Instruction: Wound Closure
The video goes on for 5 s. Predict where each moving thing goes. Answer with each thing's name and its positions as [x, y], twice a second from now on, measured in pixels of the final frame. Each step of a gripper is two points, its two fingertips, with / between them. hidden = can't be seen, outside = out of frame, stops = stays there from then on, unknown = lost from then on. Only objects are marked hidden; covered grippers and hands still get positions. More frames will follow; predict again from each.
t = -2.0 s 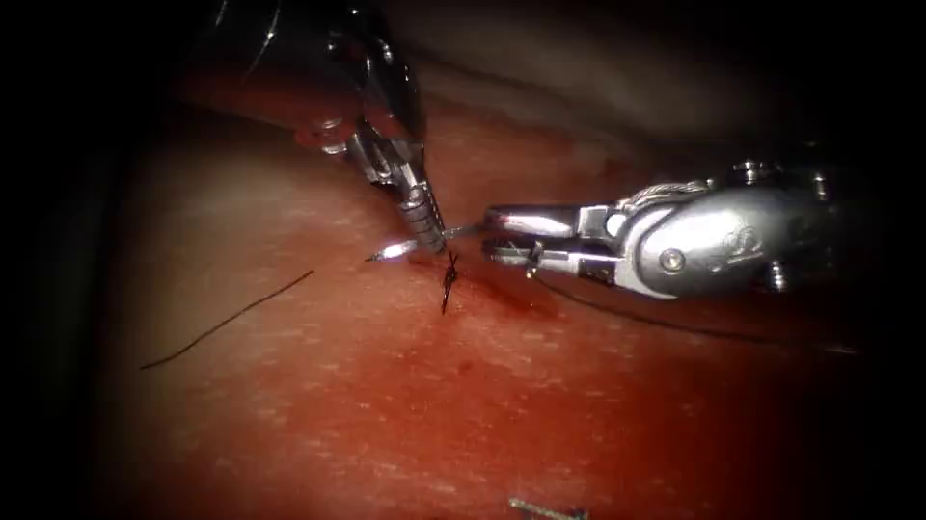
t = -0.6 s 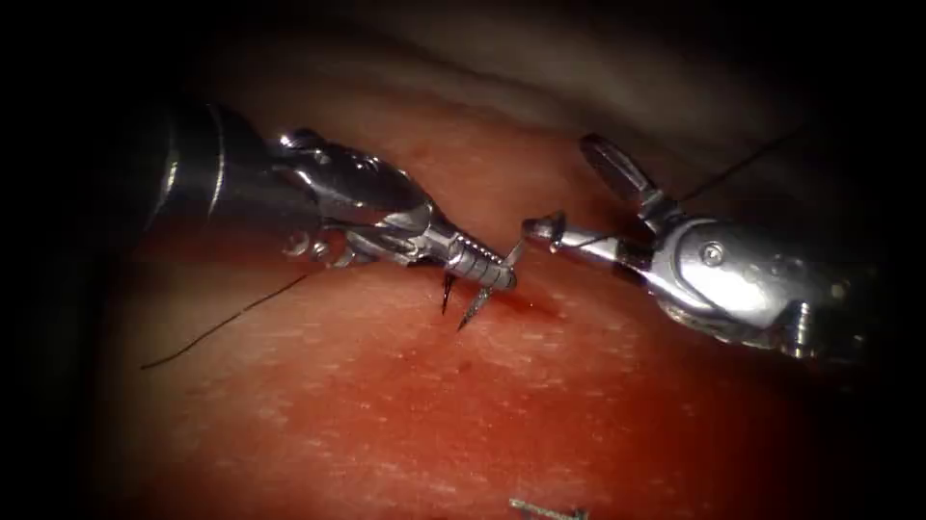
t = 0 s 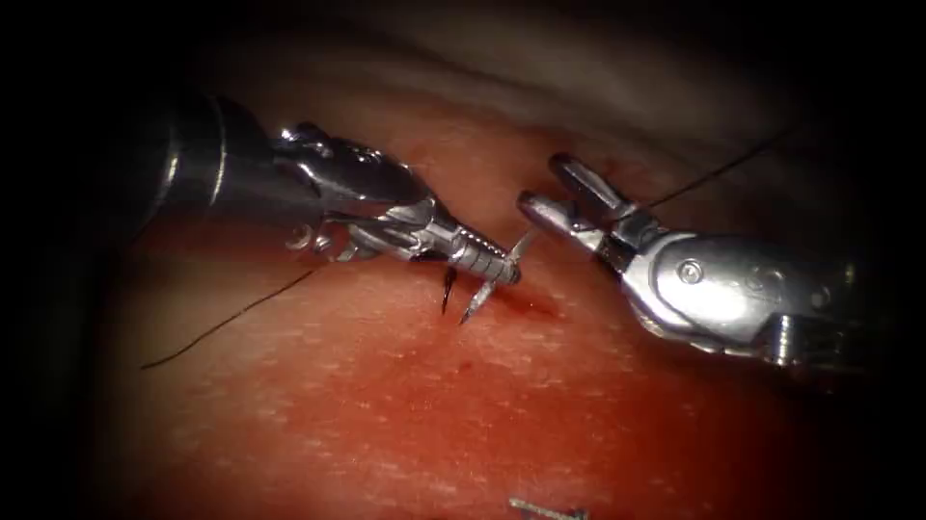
curved suture needle: [518, 257] [530, 263] [560, 246] [561, 221] [546, 220] [536, 233] [528, 248] [515, 272] [492, 320] [485, 328] [491, 319]
black suture thread: [690, 186] [694, 201] [694, 201] [688, 178] [677, 181] [672, 198] [668, 216] [628, 234] [480, 230] [501, 169] [551, 182]
left gripper: [519, 270]/[514, 282] [531, 235]/[547, 280] [512, 175]/[515, 250] [501, 313]/[498, 345] [505, 327]/[502, 350] [504, 325]/[501, 348] [501, 328]/[498, 351] [497, 329]/[493, 352] [489, 326]/[485, 348] stops
right gripper: [553, 160]/[521, 201] [547, 179]/[528, 209] [567, 173]/[553, 202] [561, 159]/[550, 187] [543, 161]/[531, 188] [531, 176]/[519, 202] [521, 193]/[511, 217] [507, 219]/[497, 242] [480, 273]/[471, 294] [472, 283]/[461, 309] [476, 275]/[464, 302]

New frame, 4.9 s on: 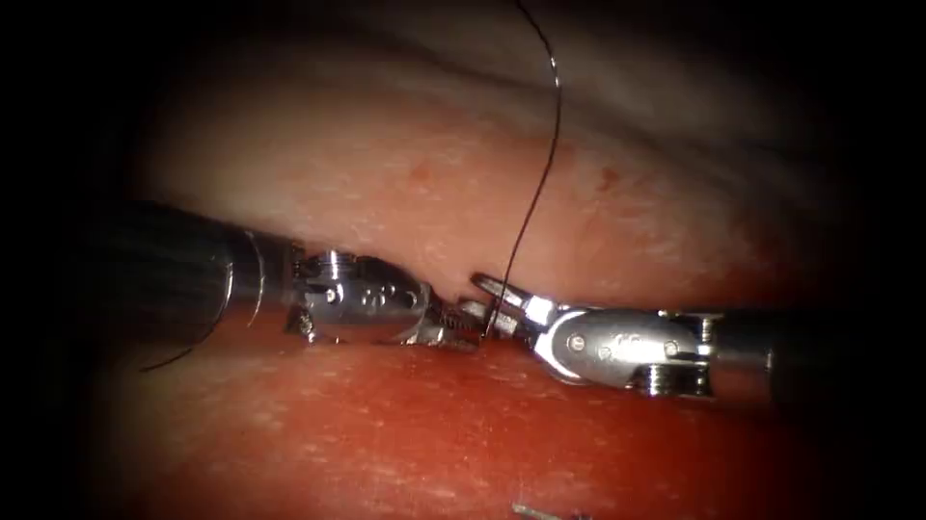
curved suture needle: [488, 322] [504, 307] [518, 289] [525, 268] [529, 253] [528, 238] [527, 224] [526, 217] [520, 241] [515, 265] [508, 288]
black suture thread: [538, 181] [600, 190] [644, 192] [658, 179] [668, 165] [644, 138] [620, 111] [595, 87] [566, 74] [537, 61] [503, 57]
left gripper: [483, 326]/[477, 348] [491, 332]/[487, 355] [497, 339]/[493, 363] stops
right gripper: [473, 277]/[460, 305] [488, 267]/[477, 292] [501, 250]/[491, 274] [509, 228]/[499, 253] [512, 213]/[502, 237] [512, 195]/[502, 217] [511, 176]/[502, 197] [509, 168]/[500, 186] [498, 198]/[492, 213] [487, 229]/[483, 240] [477, 247]/[474, 266]

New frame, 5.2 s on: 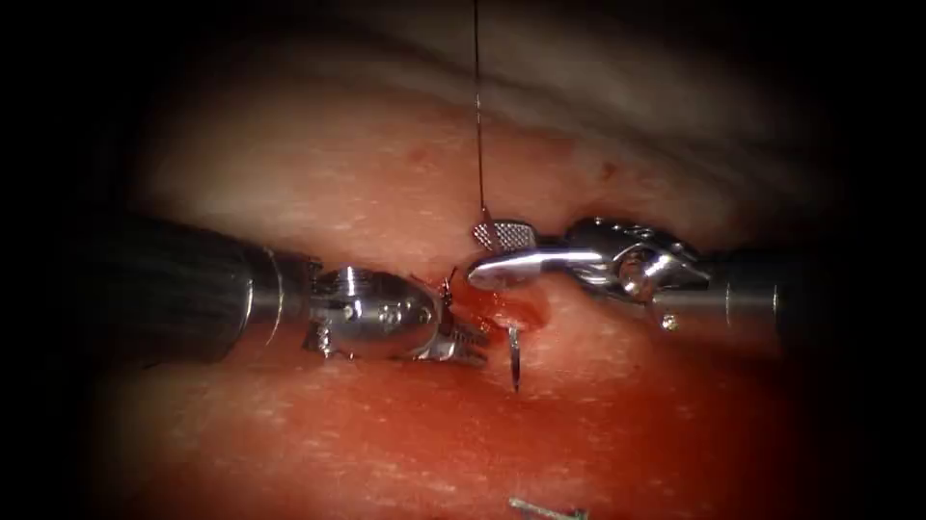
curved suture needle: [502, 298] [511, 287] [512, 281] [511, 335] [513, 327] [517, 336] [526, 395] [512, 269] [525, 213] [544, 229] [557, 249]
black suture thread: [477, 72] [506, 58] [477, 46] [466, 89] [474, 88] [480, 98] [478, 139] [449, 153] [434, 153] [470, 171] [524, 200]
left gripper: [489, 339]/[486, 363] [490, 339]/[487, 363] [492, 339]/[488, 362] [493, 338]/[488, 363] [525, 346]/[513, 387] [549, 367]/[534, 414] [550, 425]/[545, 451] [536, 315]/[532, 342] [540, 278]/[535, 305] [552, 302]/[546, 327] [562, 324]/[554, 347]
right gripper: [473, 233]/[469, 277] [485, 194]/[477, 228] [492, 189]/[487, 202] [479, 261]/[475, 275] [525, 254]/[521, 283] [558, 253]/[554, 294] [556, 271]/[552, 311] [566, 258]/[561, 294] [576, 240]/[571, 258] [559, 235]/[555, 244] [529, 235]/[525, 244]

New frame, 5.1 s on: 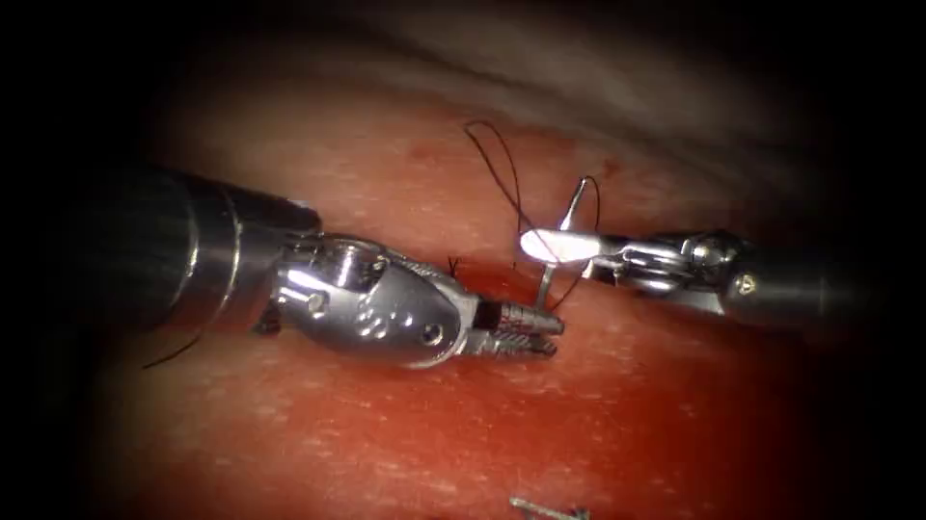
curved suture needle: [558, 251] [564, 259] [566, 266] [567, 273] [550, 266] [528, 257] [518, 259] [517, 268] [517, 277] [512, 285] [512, 285]
black suture thread: [531, 204] [525, 200] [552, 199] [586, 199] [605, 203] [595, 182] [580, 172] [588, 186] [608, 202] [608, 199] [600, 195]
left gripper: [563, 326]/[556, 350] [552, 371]/[535, 451] [535, 355]/[520, 416] [515, 323]/[507, 348] [501, 308]/[495, 318] [493, 315]/[485, 325] [489, 335]/[482, 345] [482, 359]/[476, 370] [472, 384]/[466, 396] stops
right gripper: [525, 235]/[521, 244] [545, 217]/[540, 226] [552, 209]/[547, 221] [557, 203]/[550, 219] [542, 189]/[534, 208] [524, 172]/[515, 192] [515, 175]/[505, 196] [509, 189]/[498, 211] [505, 202]/[495, 225] [496, 209]/[489, 233] [495, 209]/[489, 230]

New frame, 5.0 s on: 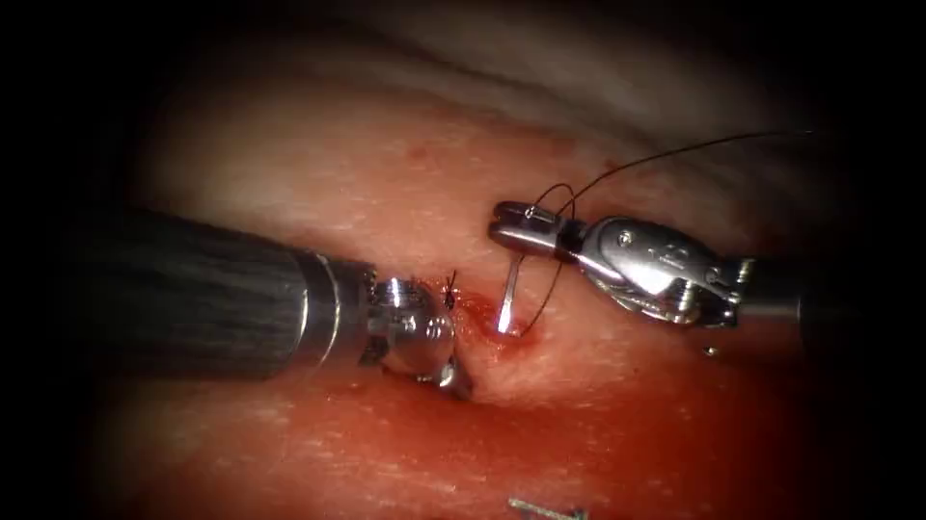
curved suture needle: [512, 285] [514, 284] [516, 283] [521, 282] [508, 301] [502, 305] [503, 294] [493, 315] [484, 335] [451, 197] [433, 126]
black suture thread: [600, 195] [591, 189] [585, 185] [593, 188] [571, 177] [562, 175] [572, 189] [580, 212] [589, 234] [542, 190] [519, 168]
left gripper: [472, 387]/[466, 399] [470, 387]/[464, 398] [469, 387]/[463, 397] [472, 387]/[466, 397] [464, 377]/[457, 388] [473, 356]/[463, 382] [503, 330]/[486, 382] [506, 345]/[496, 385] [509, 361]/[505, 388] [447, 247]/[442, 282] [413, 192]/[407, 230]
right gripper: [495, 209]/[489, 230] [494, 212]/[489, 228] [494, 214]/[490, 226] [498, 212]/[495, 224] [491, 226]/[488, 236] [495, 253]/[493, 267] [513, 291]/[514, 317] [531, 289]/[530, 319] [549, 286]/[547, 322] [527, 293]/[515, 338] [503, 298]/[491, 336]

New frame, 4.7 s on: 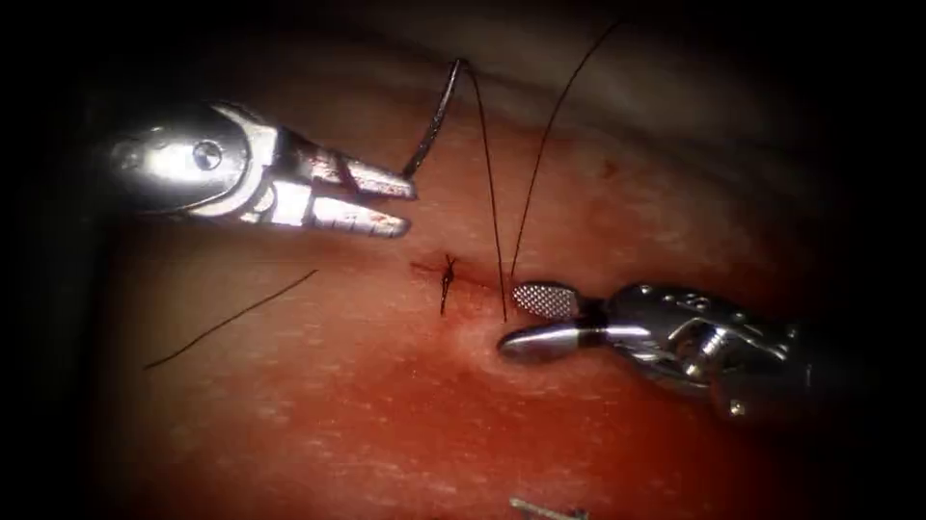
curved suture needle: [435, 126] [431, 126] [417, 129] [331, 133] [294, 117] [295, 117] [299, 122] [286, 129] [219, 153] [188, 173] [209, 188]
black suture thread: [518, 166] [520, 169] [515, 175] [490, 181] [502, 156] [513, 159] [504, 174] [489, 190] [475, 175] [470, 169] [480, 177]
left gripper: [415, 189]/[409, 228] [411, 193]/[405, 231] [396, 197]/[388, 234] [299, 201]/[292, 240] [257, 184]/[249, 223] [259, 183]/[251, 221] [266, 189]/[260, 226] [252, 196]/[245, 232] [181, 215]/[173, 249] [148, 233]/[139, 267] [170, 250]/[162, 283]
right gripper: [514, 296]/[498, 347] [496, 299]/[486, 329] [473, 313]/[467, 326] [447, 333]/[432, 402] [499, 311]/[481, 385] [500, 327]/[492, 341] [495, 360]/[488, 374] [484, 369]/[476, 390] [558, 288]/[545, 340] [587, 227]/[572, 287] [544, 197]/[535, 229]

